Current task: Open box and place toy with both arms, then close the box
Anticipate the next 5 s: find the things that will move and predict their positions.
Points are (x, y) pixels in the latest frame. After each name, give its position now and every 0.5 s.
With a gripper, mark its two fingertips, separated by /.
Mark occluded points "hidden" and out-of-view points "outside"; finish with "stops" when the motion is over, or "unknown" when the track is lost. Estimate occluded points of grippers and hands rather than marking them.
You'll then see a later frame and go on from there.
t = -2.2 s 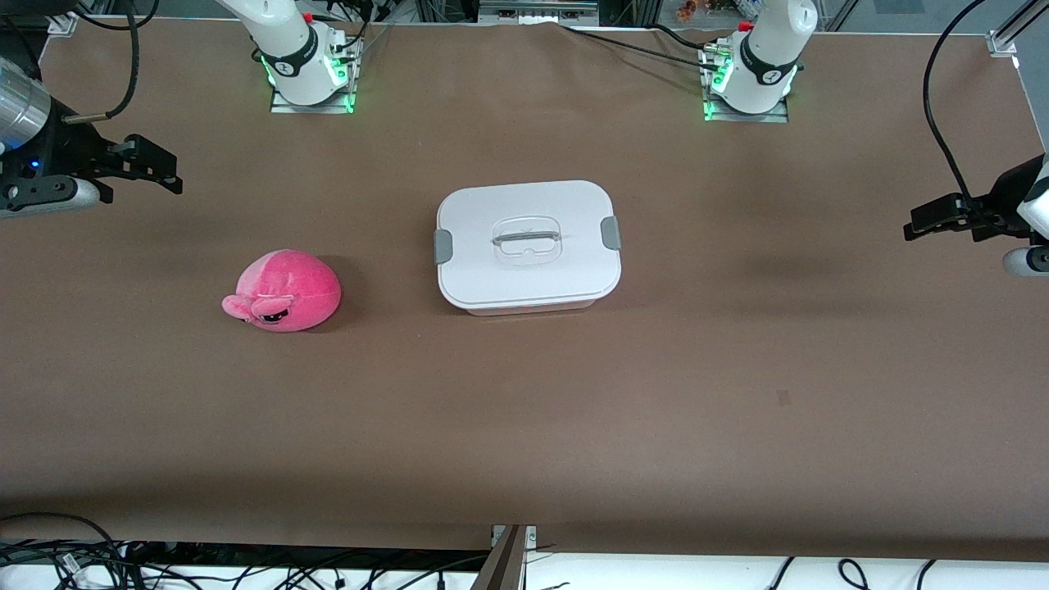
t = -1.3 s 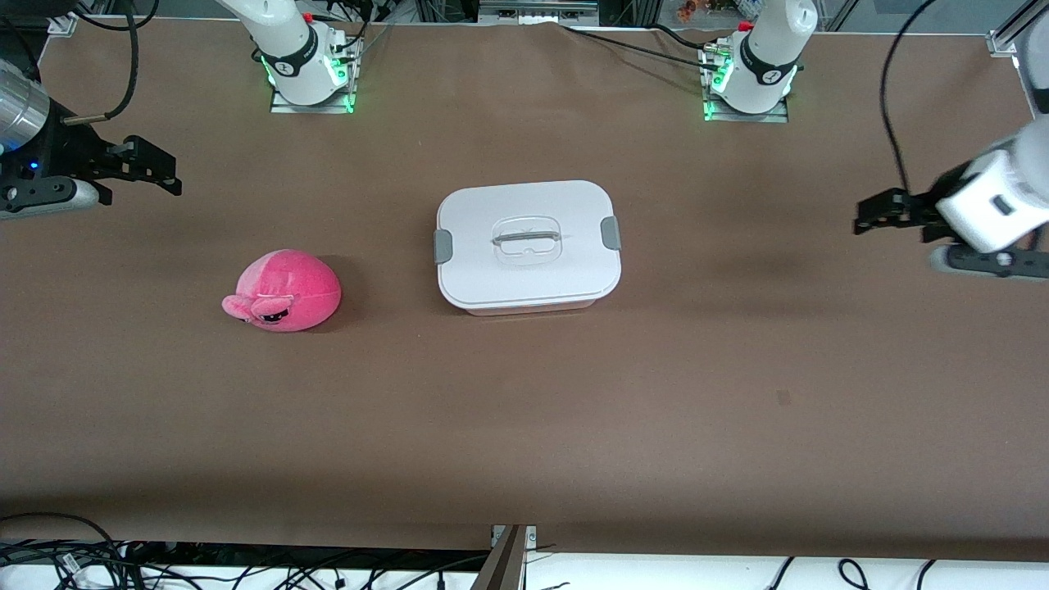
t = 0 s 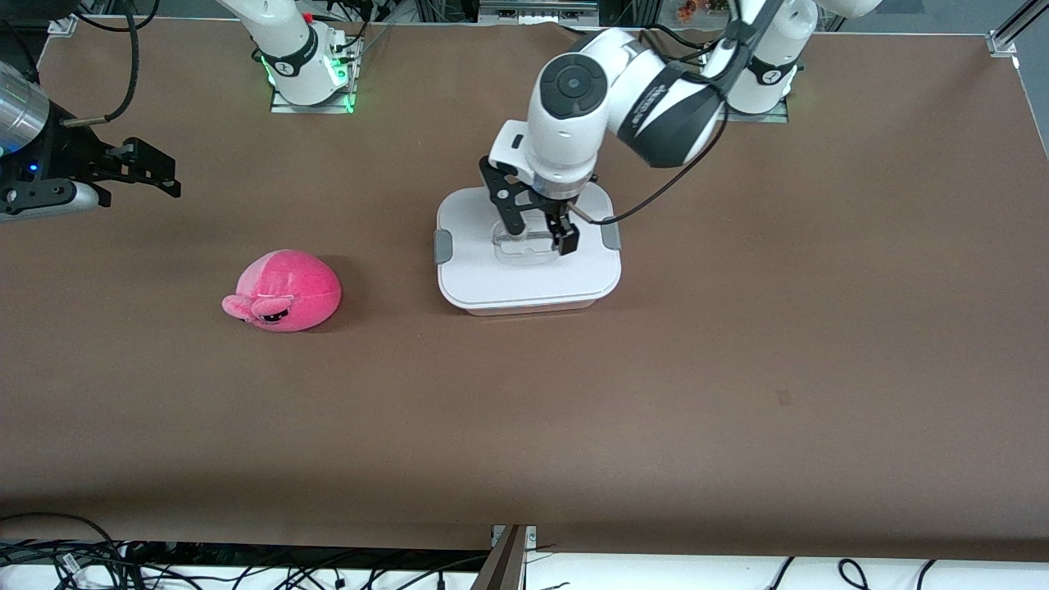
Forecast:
white box lid with grey handle: (528, 243) (528, 243) (528, 243) (528, 243) (539, 241) (621, 267) (742, 301) (836, 306) (885, 308) stops
pink plush toy: (285, 290) (285, 290) (285, 290) (285, 290) (285, 290) (285, 290) (287, 290) (291, 291) (304, 287) (329, 275) (398, 258)
robot's left gripper: (537, 201)/(558, 246) (518, 214)/(525, 256) (525, 224)/(530, 255) (534, 234)/(535, 237) (536, 228)/(536, 231) (608, 242)/(609, 245) (773, 300)/(774, 304) (881, 309)/(882, 313) (904, 300)/(905, 305) stops
robot's right gripper: (112, 200)/(176, 192) (111, 200)/(176, 192) (111, 200)/(176, 192) (113, 202)/(177, 193) (172, 258)/(228, 253) (223, 284)/(272, 281) (240, 283)/(285, 281) (261, 286)/(283, 285) (275, 286)/(280, 286) (306, 269)/(310, 266) (390, 238)/(392, 234)

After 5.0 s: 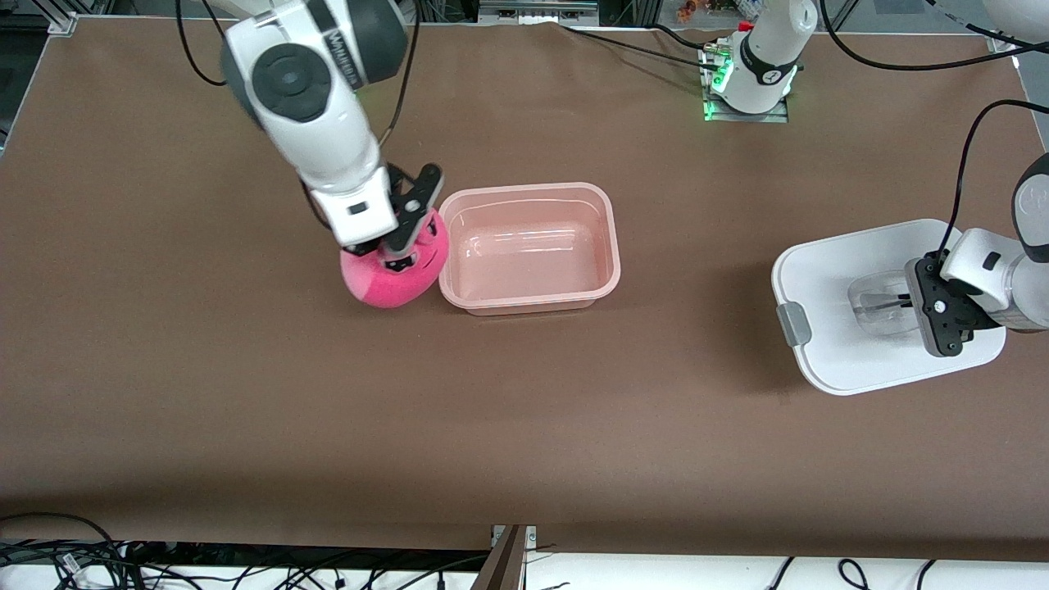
white box lid with grey handle: (888, 306) (888, 306) (889, 306) (890, 306) (890, 306) (890, 306) (874, 306) (794, 303) (674, 288) (569, 258) (534, 248)
pink plush toy: (393, 259) (441, 251) (474, 249) (491, 257) (508, 261) (526, 262) (531, 261) (533, 259) (533, 259) hidden hidden
robot's left gripper: (907, 299)/(908, 303) (907, 299)/(908, 303) (908, 299)/(909, 303) (908, 299)/(910, 303) (909, 299)/(910, 303) (909, 299)/(910, 303) (895, 300)/(897, 304) (813, 298)/(814, 302) (688, 280)/(689, 284) (574, 248)/(574, 252) (544, 244)/(544, 248)
robot's right gripper: (384, 241)/(386, 237) (435, 235)/(435, 231) (481, 228)/(481, 224) (488, 242)/(489, 238) (510, 256)/(511, 252) (531, 271)/(538, 248) (538, 281)/(555, 241) (457, 308)/(489, 266) (311, 274)/(363, 235) (206, 237)/(266, 203) (153, 230)/(217, 201)

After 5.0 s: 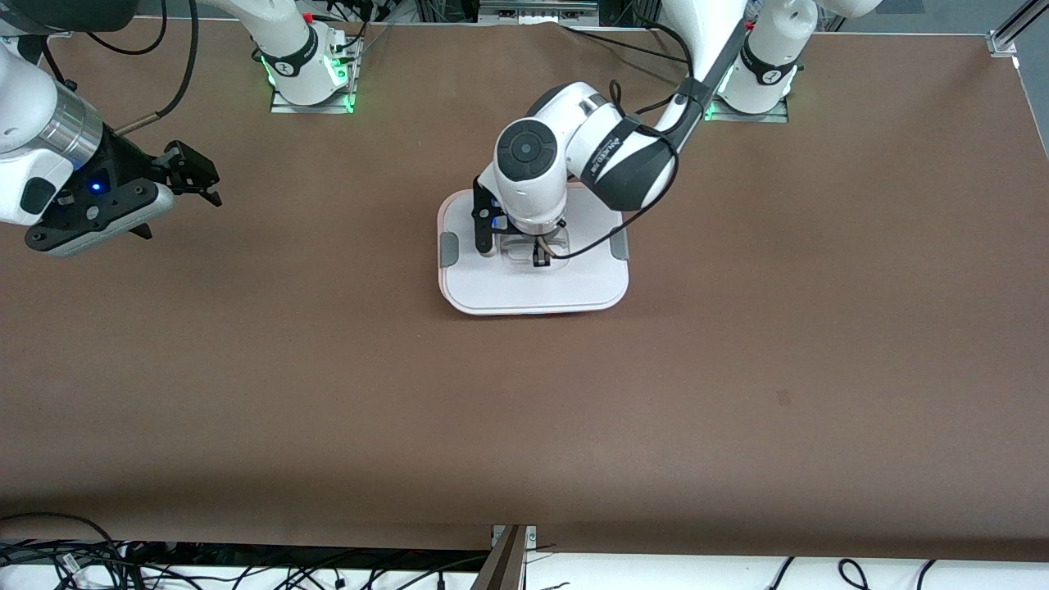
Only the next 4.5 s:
robot's left gripper: (543, 243)/(543, 247) (536, 237)/(536, 240) (533, 234)/(534, 237) (534, 235)/(535, 239) (536, 231)/(539, 249) (585, 255)/(606, 303) (710, 319)/(750, 362) (870, 339)/(932, 367) (911, 241)/(978, 248) (891, 230)/(953, 236)
robot's right gripper: (152, 231)/(216, 202) (134, 233)/(199, 209) (127, 198)/(191, 184) (122, 188)/(187, 177) (112, 195)/(179, 185) stops

